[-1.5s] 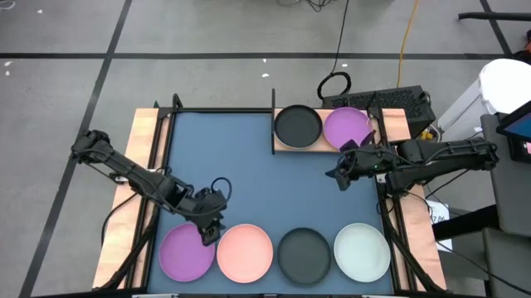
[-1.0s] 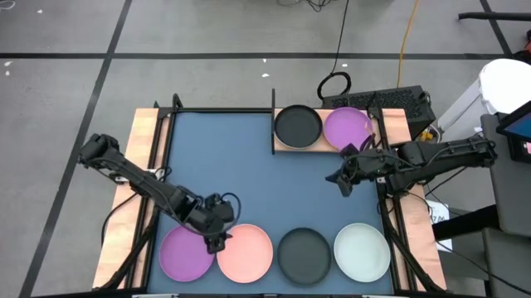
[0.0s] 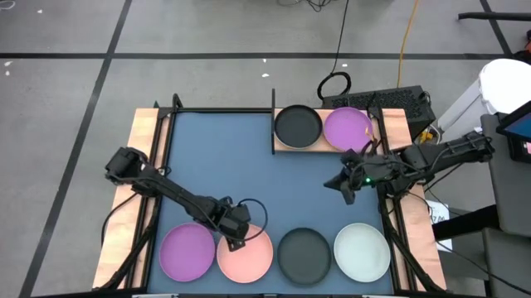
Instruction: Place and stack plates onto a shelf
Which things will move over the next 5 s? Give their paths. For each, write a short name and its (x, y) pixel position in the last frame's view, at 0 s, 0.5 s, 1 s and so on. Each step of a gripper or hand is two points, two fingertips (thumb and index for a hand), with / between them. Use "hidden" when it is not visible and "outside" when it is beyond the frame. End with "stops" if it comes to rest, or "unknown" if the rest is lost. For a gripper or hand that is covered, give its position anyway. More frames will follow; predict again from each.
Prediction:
pink plate: (245, 253) (246, 244) (248, 235) (254, 197) (262, 151) (271, 110) (287, 84) (304, 81) (309, 91) (308, 105) (306, 117)
hand on the left: outside outside outside outside outside outside outside (261, 287)/(257, 272) (270, 282)/(271, 266) (270, 286)/(275, 270) (270, 289)/(275, 275)
robot's left gripper: (239, 222)/(242, 231) (240, 227)/(240, 227) (240, 213)/(240, 214) (239, 185)/(239, 185) (243, 141)/(243, 142) (247, 90)/(248, 90) (263, 65)/(263, 65) (285, 63)/(285, 63) (292, 69)/(292, 70) (295, 85)/(295, 85) (297, 94)/(297, 94)
robot's right gripper: (324, 186)/(324, 186) (325, 192)/(325, 192) (325, 192)/(325, 192) (323, 184)/(323, 184) (323, 175)/(323, 175) (324, 168)/(324, 168) (325, 159)/(325, 159) stops

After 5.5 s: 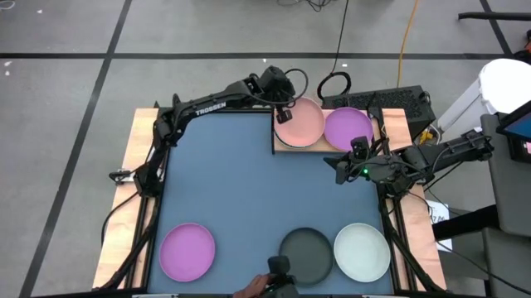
robot's left gripper: (290, 98)/(291, 99) (291, 98)/(291, 99) (292, 102)/(292, 103) (291, 99)/(293, 105) (300, 129)/(300, 136) (299, 159)/(299, 160) (294, 160)/(294, 160) (297, 153)/(297, 153) (296, 148)/(296, 148) (301, 154)/(301, 154) (290, 167)/(290, 167)
robot's right gripper: (325, 159)/(325, 159) (325, 159)/(325, 159) (325, 159)/(325, 159) (325, 159)/(325, 159) (326, 159)/(326, 159) (329, 163)/(329, 163) (328, 164)/(328, 164) (328, 163)/(328, 163) (328, 163)/(328, 163) (329, 163)/(329, 163) (332, 185)/(332, 185)

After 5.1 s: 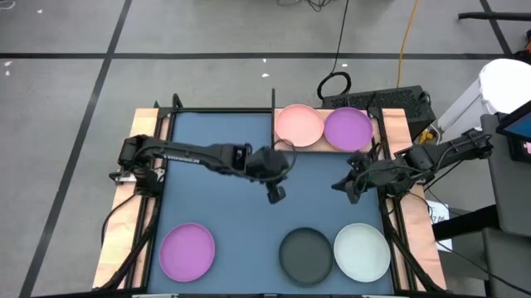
dark gray plate: (306, 256) (306, 256) (306, 256) (306, 256) (306, 255) (305, 254) (305, 253) (303, 228) (302, 198) (304, 167) (315, 139)
robot's left gripper: (287, 178)/(287, 178) (274, 211)/(274, 211) (252, 220)/(252, 220) (237, 212)/(237, 212) (219, 205)/(219, 205) (222, 205)/(222, 205) (222, 205)/(222, 205) (225, 205)/(225, 205) (231, 200)/(231, 200) (234, 192)/(234, 192) (234, 190)/(234, 190)
robot's right gripper: (332, 188)/(332, 188) (339, 200)/(339, 200) (341, 214)/(341, 214) (335, 225)/(338, 222) (320, 236)/(325, 230) (316, 236)/(322, 230) (317, 234)/(318, 232) (317, 229)/(317, 229) (315, 196)/(315, 196) (329, 155)/(329, 155) (340, 128)/(340, 128)

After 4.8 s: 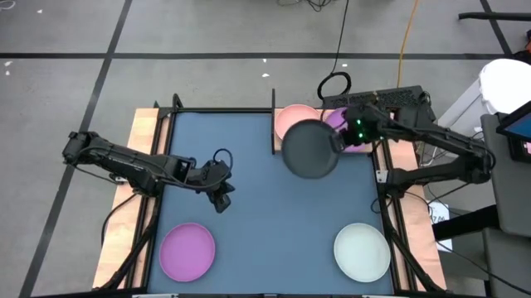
dark gray plate: (310, 149) (321, 128) (333, 117) (344, 112) (347, 117) (350, 122) (350, 124) (350, 124) (349, 128) stops
robot's left gripper: (234, 190)/(234, 190) (234, 190)/(234, 190) (234, 190)/(234, 190) (235, 188)/(235, 188) (235, 185)/(235, 185) (235, 185)/(235, 185) (235, 185)/(235, 185) (235, 185)/(235, 185) (235, 185)/(235, 185) (232, 191)/(232, 191) (218, 202)/(219, 206)
robot's right gripper: (335, 138)/(335, 138) (344, 118)/(344, 118) (355, 106)/(355, 106) (367, 99)/(367, 99) (370, 103)/(370, 103) (367, 105)/(367, 105) (365, 106)/(365, 105) (364, 104)/(365, 104) (363, 107)/(366, 103) (347, 123)/(352, 120) (339, 137)/(343, 134)

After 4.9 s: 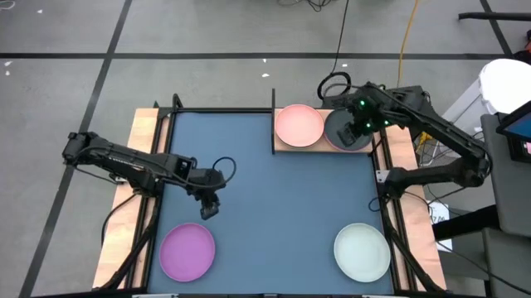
purple plate: (187, 252) (187, 252) (187, 252) (187, 252) (187, 252) (187, 252) (187, 252) (187, 252) (187, 252) (194, 255) (219, 240)
robot's left gripper: (218, 202)/(219, 205) (215, 209)/(216, 214) (209, 217)/(210, 225) (206, 219)/(206, 228) (204, 222)/(202, 231) (199, 216)/(195, 229) (201, 218)/(198, 230) (201, 216)/(198, 228) (199, 222)/(196, 233) (199, 231)/(199, 232) (219, 214)/(219, 215)
robot's right gripper: (342, 133)/(346, 130) (331, 150)/(334, 147) (320, 165)/(322, 162) (306, 188)/(308, 185) (304, 205)/(305, 202) (306, 209)/(306, 208) (306, 209)/(306, 208) (304, 209)/(304, 208) (303, 209)/(303, 208) (307, 206)/(307, 206) (310, 202)/(310, 201)

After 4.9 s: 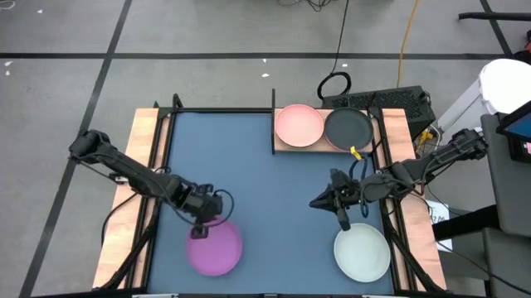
purple plate: (214, 247) (237, 214) (261, 180) (285, 145) (305, 114) (307, 103) (305, 107) (303, 113) (301, 119) (299, 123) (299, 125)
robot's left gripper: (215, 220)/(214, 220) (236, 189)/(236, 189) (248, 147)/(248, 148) (271, 112)/(271, 112) (288, 92)/(289, 92) (288, 83)/(288, 83) (288, 87)/(289, 87) (290, 96)/(290, 97) (286, 99)/(287, 100) (284, 101)/(287, 105) (287, 103)/(292, 109)
robot's right gripper: (310, 204)/(310, 203) (309, 197)/(309, 197) (309, 182)/(309, 182) (313, 179)/(313, 179) (313, 179)/(313, 179) (315, 177)/(315, 177) stops

